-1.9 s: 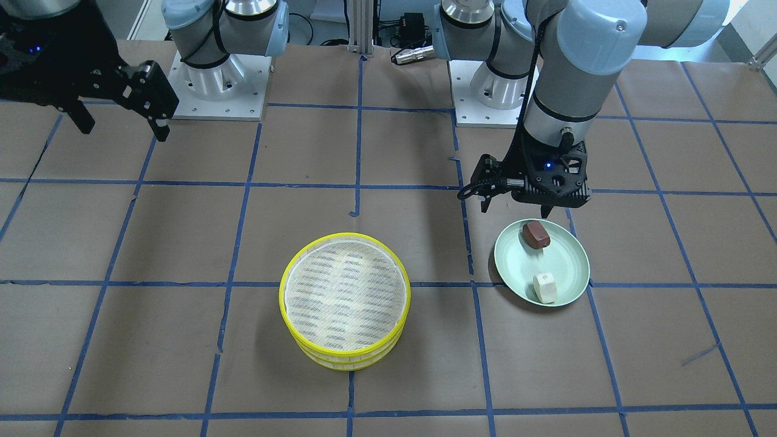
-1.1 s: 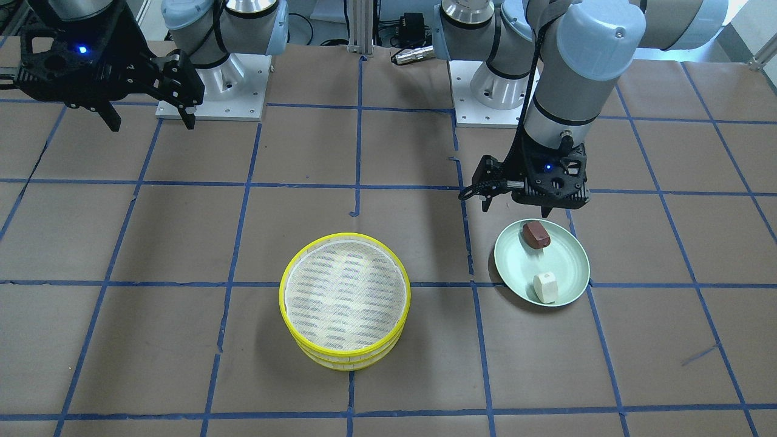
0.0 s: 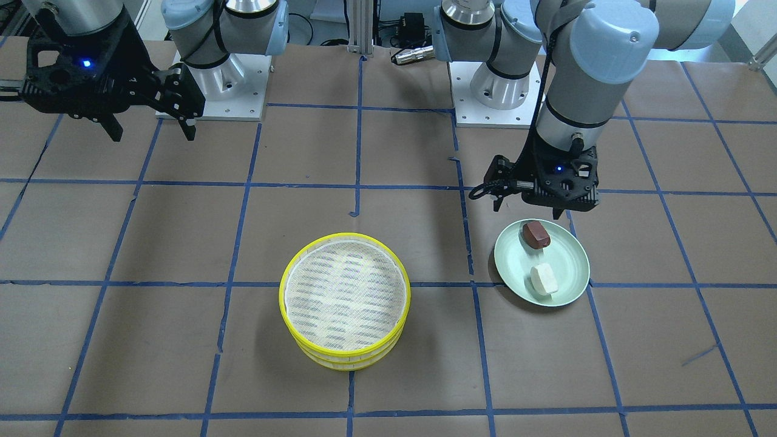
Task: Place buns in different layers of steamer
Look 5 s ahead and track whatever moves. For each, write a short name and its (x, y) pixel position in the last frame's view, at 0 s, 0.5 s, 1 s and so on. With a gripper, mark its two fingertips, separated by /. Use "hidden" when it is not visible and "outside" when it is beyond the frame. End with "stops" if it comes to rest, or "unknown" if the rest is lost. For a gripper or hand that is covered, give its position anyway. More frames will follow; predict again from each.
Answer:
yellow-rimmed steamer tray: (345, 296) (345, 296) (345, 296) (345, 296) (345, 296) (345, 296) (328, 292) (308, 286) (285, 280) (234, 273) (182, 265)
white bun: (543, 280) (542, 278) (541, 276) hidden hidden (560, 288) (530, 287) (493, 287) (456, 287) (411, 290) (366, 293)
robot's left gripper: (553, 216)/(499, 209) (579, 226)/(531, 215) (568, 260)/(523, 253) (558, 274)/(517, 268) (550, 277)/(533, 275) (563, 282)/(557, 281) (538, 285)/(534, 284) (496, 284)/(492, 284) (460, 281)/(455, 281) (384, 287)/(380, 287) (369, 287)/(346, 289)
robot's right gripper: (191, 138)/(124, 138) (203, 177)/(139, 173) (267, 259)/(211, 254) (292, 282)/(242, 276) (303, 288)/(254, 284) (292, 290)/(274, 289) (291, 284)/(286, 284) (284, 274)/(280, 274) (221, 269)/(216, 268) (112, 256)/(106, 255) (92, 253)/(87, 252)

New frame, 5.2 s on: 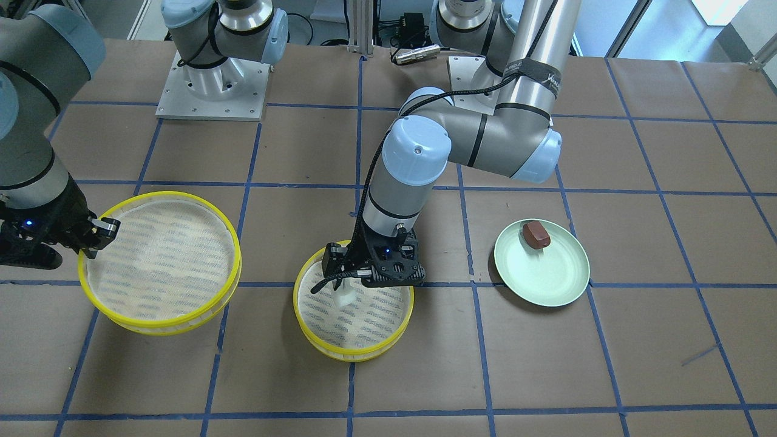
yellow-rimmed steamer tray: (160, 262) (162, 262) (164, 262) (196, 265) (253, 271) (311, 277) (342, 281) (346, 282) (349, 283) stops
white bun: (347, 294) (358, 295) (369, 296) hidden hidden hidden hidden hidden hidden hidden hidden
brown bun: (535, 234) hidden hidden hidden hidden (539, 237) (541, 238) (549, 239) (561, 240) (551, 228) (528, 225)
robot's left gripper: (376, 285)/(340, 287) (387, 284)/(339, 284) (457, 297)/(407, 295) (542, 262)/(496, 257) (580, 237)/(538, 233) (567, 237)/(528, 234) (562, 238)/(526, 236) (547, 244)/(536, 243) (563, 251)/(558, 251) (556, 227)/(551, 226) (549, 231)/(544, 230)
robot's right gripper: (92, 252)/(87, 252) (95, 252)/(89, 251) (97, 252)/(92, 251) (130, 254)/(125, 253) (227, 257)/(223, 256) (269, 260)/(264, 259) (284, 264)/(280, 263) (288, 263)/(284, 262) (291, 264)/(287, 263) (292, 270)/(288, 269) (298, 271)/(294, 270)

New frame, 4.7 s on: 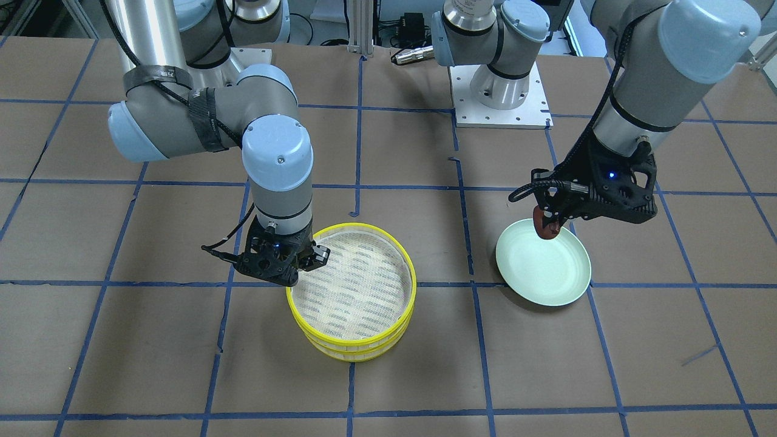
brown bun: (546, 223) (520, 225) (493, 227) (435, 238) (363, 256) (368, 273) (376, 288) (385, 303) stops
robot's left gripper: (551, 227)/(545, 226) (549, 232)/(543, 231) (518, 231)/(512, 230) (440, 241)/(434, 240) (361, 260)/(356, 259) (368, 262)/(329, 258) (376, 260)/(322, 254) (450, 263)/(394, 248) (568, 251)/(512, 239) (586, 204)/(527, 190) (556, 185)/(499, 173)
robot's right gripper: (293, 271)/(289, 270) (299, 270)/(293, 269) (295, 276)/(262, 269) (251, 282)/(199, 272) (193, 279)/(136, 272) (168, 275)/(110, 268) (167, 273)/(109, 266) (169, 272)/(111, 265) (171, 264)/(113, 258) (201, 204)/(142, 197) (244, 167)/(182, 166)

